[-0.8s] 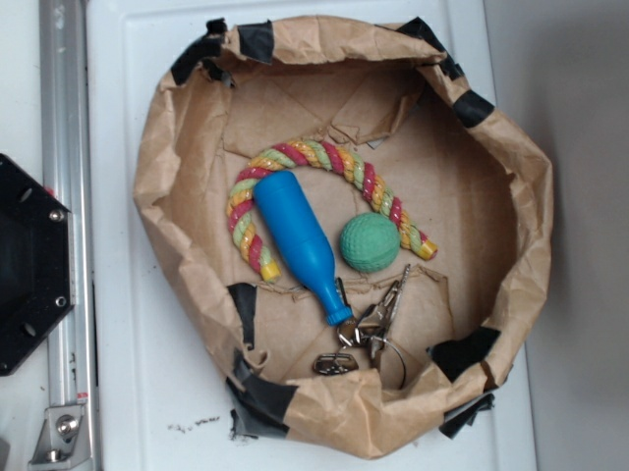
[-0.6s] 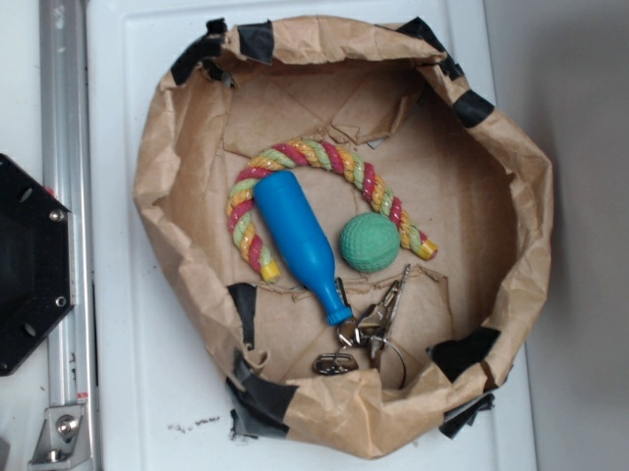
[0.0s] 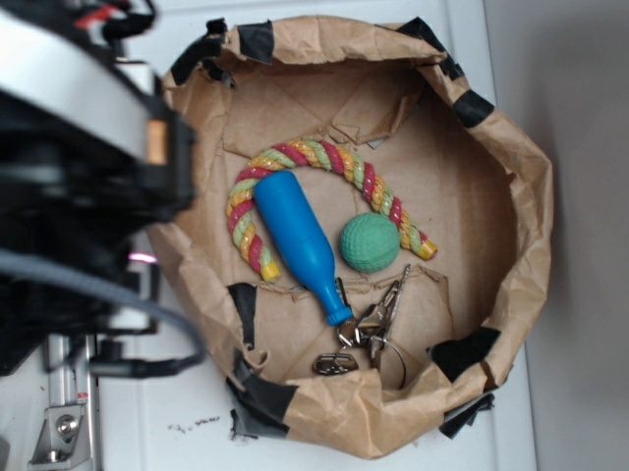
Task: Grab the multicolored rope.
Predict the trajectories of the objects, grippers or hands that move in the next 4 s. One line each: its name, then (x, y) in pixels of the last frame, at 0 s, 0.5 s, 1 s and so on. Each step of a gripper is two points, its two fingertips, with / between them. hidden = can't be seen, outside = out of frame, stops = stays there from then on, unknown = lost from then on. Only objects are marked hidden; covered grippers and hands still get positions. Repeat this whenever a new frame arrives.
multicolored rope: (320, 195) (320, 195) (320, 195) (320, 195) (319, 195) (317, 196) (316, 197) (313, 201) (326, 213)
blue plastic bottle: (299, 242) (299, 242) (299, 242) (299, 242) (292, 245) (284, 247) (283, 246) (277, 248) (282, 252)
green ball: (370, 242) (370, 242) (370, 242) (370, 242) (368, 241) (364, 238) (363, 236) (361, 239) (357, 247)
black robot gripper: (123, 253)/(150, 163) (271, 234)/(303, 148) (298, 236)/(331, 150) (325, 215)/(360, 133) (335, 193)/(369, 119) (330, 187)/(355, 135) (333, 184)/(350, 152) (331, 192)/(347, 162) (341, 210)/(356, 180)

